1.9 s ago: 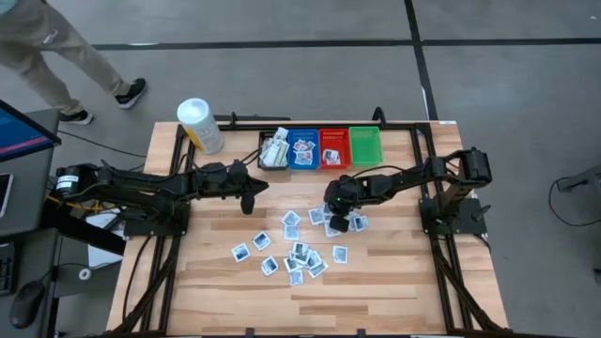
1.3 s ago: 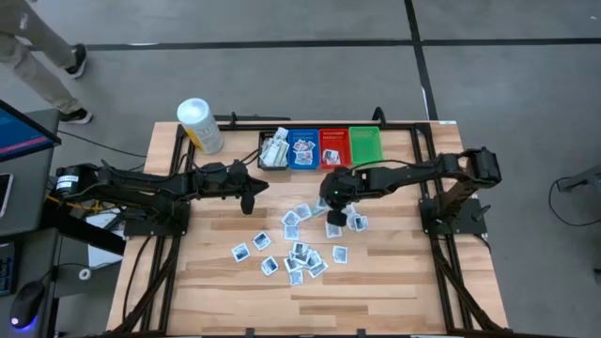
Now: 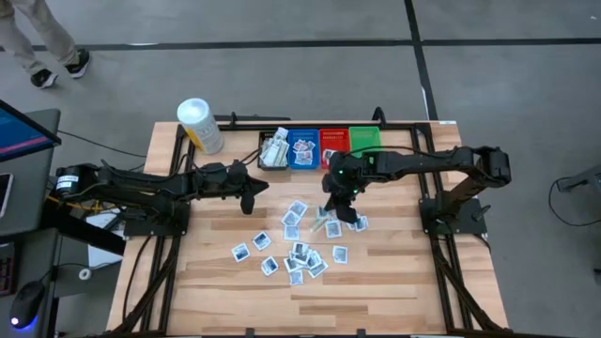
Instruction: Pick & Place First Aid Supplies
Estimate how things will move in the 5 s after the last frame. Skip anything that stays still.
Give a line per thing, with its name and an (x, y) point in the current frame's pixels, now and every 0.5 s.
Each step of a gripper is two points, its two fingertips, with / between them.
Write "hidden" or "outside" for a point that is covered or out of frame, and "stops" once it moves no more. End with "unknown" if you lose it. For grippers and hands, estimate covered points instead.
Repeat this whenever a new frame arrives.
long wrapped adhesive bandage: (320, 223) (315, 211) (314, 217) (313, 223) stops
robot's right gripper: (325, 209)/(325, 209) (320, 204)/(320, 204) (320, 204)/(320, 201) (326, 208)/(326, 202) (325, 223)/(326, 218) (324, 223)/(325, 218) (322, 222)/(323, 217) (321, 215)/(322, 210) (318, 221)/(320, 216) (322, 206)/(323, 205) (316, 205)/(317, 200)

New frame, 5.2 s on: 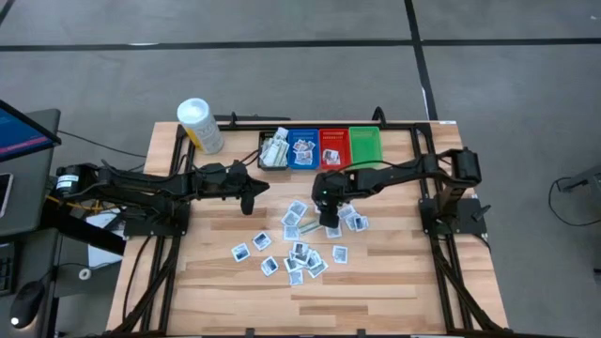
square white wipe packet: (321, 207) (321, 207) (322, 207) (322, 207) hidden hidden (315, 140) (326, 148) (335, 155) (336, 157) hidden
robot's left gripper: (268, 185)/(269, 187) (268, 185)/(269, 187) (267, 187)/(268, 189) (267, 187)/(268, 189) (267, 187)/(268, 188) (267, 173)/(268, 175) (253, 133)/(255, 135) (244, 123)/(246, 124) (242, 121)/(244, 122) (250, 129)/(251, 130) (261, 151)/(261, 152)
robot's right gripper: (318, 207)/(320, 198) (318, 203)/(321, 193) (322, 209)/(324, 202) (322, 206)/(322, 206) (304, 185)/(304, 185) (299, 143)/(299, 143) (324, 132)/(324, 132) (332, 142)/(332, 142) (331, 147)/(331, 144) (330, 149)/(330, 146) (324, 166)/(325, 163)

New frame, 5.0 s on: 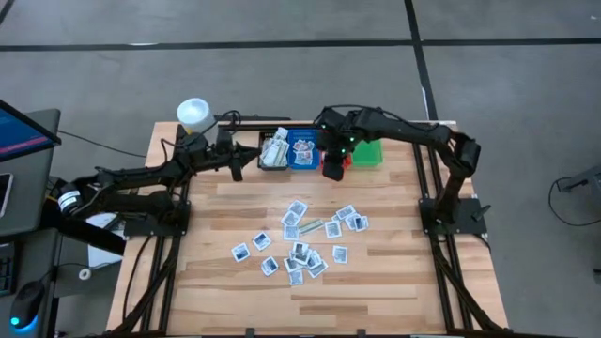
robot's left gripper: (261, 151)/(261, 152) (266, 168)/(266, 170) stops
robot's right gripper: (324, 166)/(325, 163) (340, 194)/(341, 191) (342, 206)/(342, 202) (341, 218)/(341, 215) (341, 219)/(341, 216) (341, 219)/(340, 212) stops

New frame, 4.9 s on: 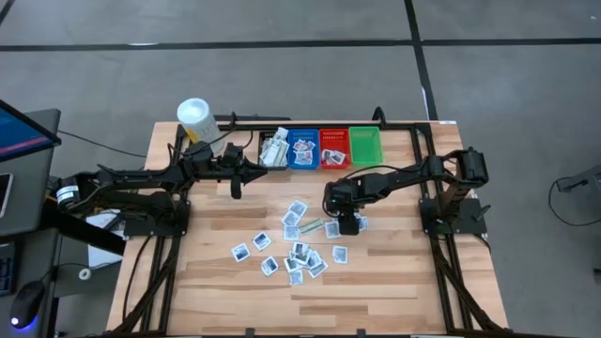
robot's right gripper: (340, 222)/(340, 210) (340, 219)/(340, 212) (338, 214)/(338, 211) (337, 212)/(337, 212) (328, 203)/(328, 203) (326, 200)/(326, 200) (326, 200)/(326, 200) (326, 200)/(326, 200) (327, 203)/(327, 198) (340, 213)/(340, 208) (340, 215)/(340, 210)

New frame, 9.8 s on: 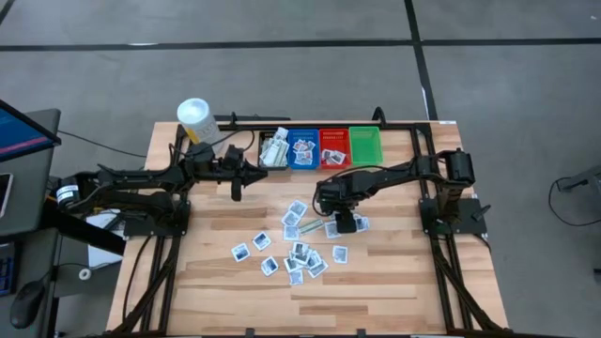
small white ointment packet: (336, 215) (336, 215) (335, 215) (332, 217) (332, 217) (336, 216) (316, 185) (300, 153) (302, 150) (302, 154) hidden
robot's left gripper: (268, 173)/(268, 175) (268, 174)/(268, 176) (268, 174)/(268, 176) (268, 174)/(268, 176) (268, 174)/(268, 176) (268, 174)/(268, 176) (268, 174)/(268, 176) (268, 172)/(268, 173) (267, 169)/(268, 170) (268, 171)/(268, 172) (272, 198)/(272, 200)
robot's right gripper: (340, 221)/(339, 211) (337, 218)/(337, 212) (337, 218)/(337, 213) (334, 216)/(333, 212) (334, 214)/(334, 214) (339, 215)/(339, 215) (319, 198)/(319, 198) (304, 151)/(304, 151) (307, 131)/(307, 130) (306, 139)/(309, 133) (303, 175)/(305, 165)

